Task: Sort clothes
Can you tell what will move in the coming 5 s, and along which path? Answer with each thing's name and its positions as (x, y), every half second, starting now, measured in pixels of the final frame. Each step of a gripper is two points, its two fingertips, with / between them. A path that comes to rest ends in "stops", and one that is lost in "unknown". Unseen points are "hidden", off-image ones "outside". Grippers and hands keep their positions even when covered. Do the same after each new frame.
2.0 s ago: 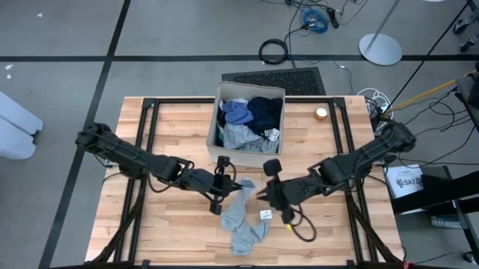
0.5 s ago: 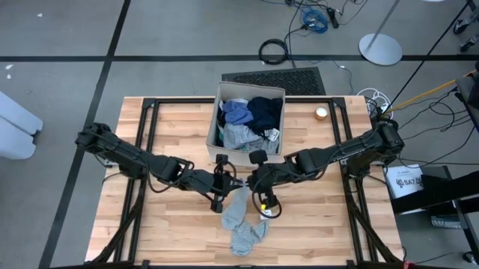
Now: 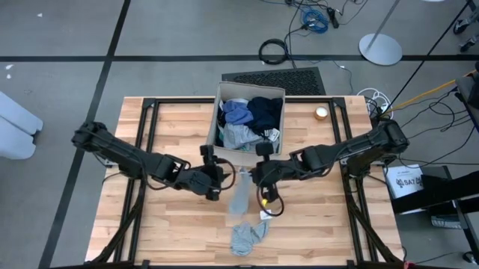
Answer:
gray sock: (241, 194) (242, 158) (238, 121) (239, 118) (239, 117) (239, 116) (242, 114) stops
robot's left gripper: (229, 162)/(230, 173) (218, 153)/(220, 164) (214, 154)/(216, 164) (215, 154)/(217, 164) (215, 154)/(217, 164) (216, 154)/(218, 164) (216, 155)/(218, 166) (221, 167)/(222, 177) (239, 195)/(236, 205) (253, 220)/(251, 229) (254, 222)/(254, 230)
robot's right gripper: (249, 173)/(248, 173) (246, 144)/(246, 144) (255, 78)/(255, 78) (242, 102)/(242, 102) (237, 122)/(237, 122) (237, 120)/(237, 119) (238, 111)/(242, 102) (249, 122)/(254, 110) (260, 150)/(263, 138) (264, 151)/(267, 139) (265, 152)/(267, 140)

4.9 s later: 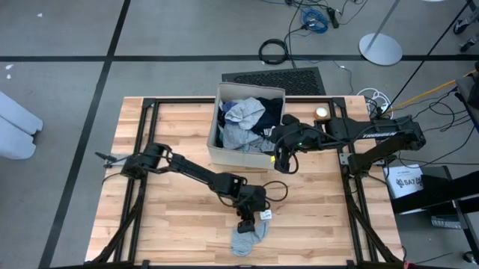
gray garment with white tag: (249, 236) (249, 236) (249, 236) (248, 235) (248, 228) (251, 209) (253, 195) (251, 199) (250, 200) (251, 200) (255, 195)
robot's left gripper: (254, 222)/(253, 230) (255, 222)/(254, 231) (256, 224)/(255, 228) (255, 226)/(255, 227) (257, 211)/(257, 211) (246, 191)/(246, 191) (249, 179)/(249, 179) (243, 190)/(243, 190) (243, 189)/(243, 189) (244, 184)/(243, 188) (230, 168)/(230, 177)
robot's right gripper: (264, 152)/(267, 140) (265, 152)/(267, 140) (265, 152)/(267, 140) (265, 152)/(267, 140) (265, 152)/(267, 140) (269, 164)/(270, 151) (266, 172)/(266, 160) (254, 188)/(250, 175) (246, 193)/(242, 181) (246, 186)/(246, 186) (253, 180)/(253, 180)

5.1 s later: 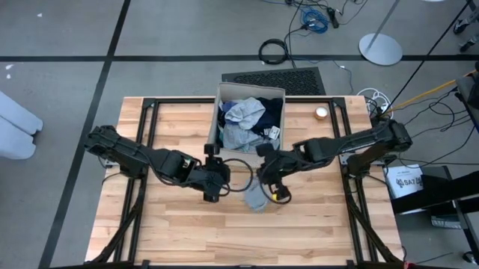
gray garment with white tag: (256, 194) (257, 168) (252, 140) (242, 121) (235, 111) (234, 115) (237, 116) (239, 114) stops
robot's left gripper: (228, 166)/(228, 174) (209, 151)/(210, 159) (208, 157)/(209, 165) (216, 175)/(215, 184) stops
robot's right gripper: (256, 179)/(256, 178) (261, 162)/(261, 162) (259, 110)/(259, 110) (248, 78)/(248, 78) (231, 100)/(231, 100) (231, 110)/(231, 110) (241, 116)/(241, 116) (240, 114)/(241, 111) (240, 107)/(245, 97) (255, 106)/(260, 95) (272, 144)/(273, 132)

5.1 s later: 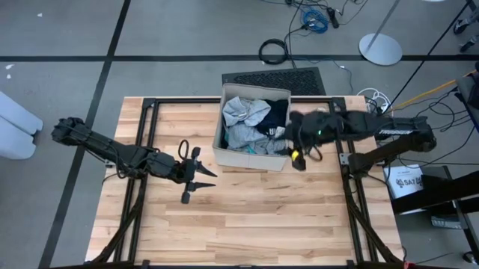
robot's left gripper: (217, 176)/(216, 185) (217, 176)/(216, 185) (217, 176)/(216, 185) (217, 176)/(216, 185) (217, 175)/(215, 184) (220, 169)/(219, 178) (210, 151)/(211, 160) (193, 146)/(194, 155) (185, 146)/(185, 154) (181, 149)/(181, 157) (187, 151)/(187, 158)
robot's right gripper: (274, 150)/(274, 140) (283, 170)/(283, 170) (283, 166)/(283, 166) (281, 152)/(281, 152) (279, 170)/(279, 170) (265, 185)/(265, 185) (267, 174)/(267, 174) (282, 155)/(282, 155) (285, 146)/(285, 146) (294, 149)/(294, 149) (297, 140)/(297, 140)

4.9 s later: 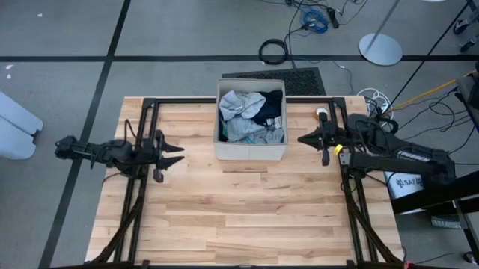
robot's left gripper: (185, 150)/(185, 158) (191, 154)/(190, 161) stops
robot's right gripper: (297, 139)/(297, 139) (294, 146)/(294, 146) (297, 148)/(297, 148) (300, 143)/(300, 143) (299, 146)/(299, 146) (297, 147)/(297, 147) (297, 152)/(297, 152) stops

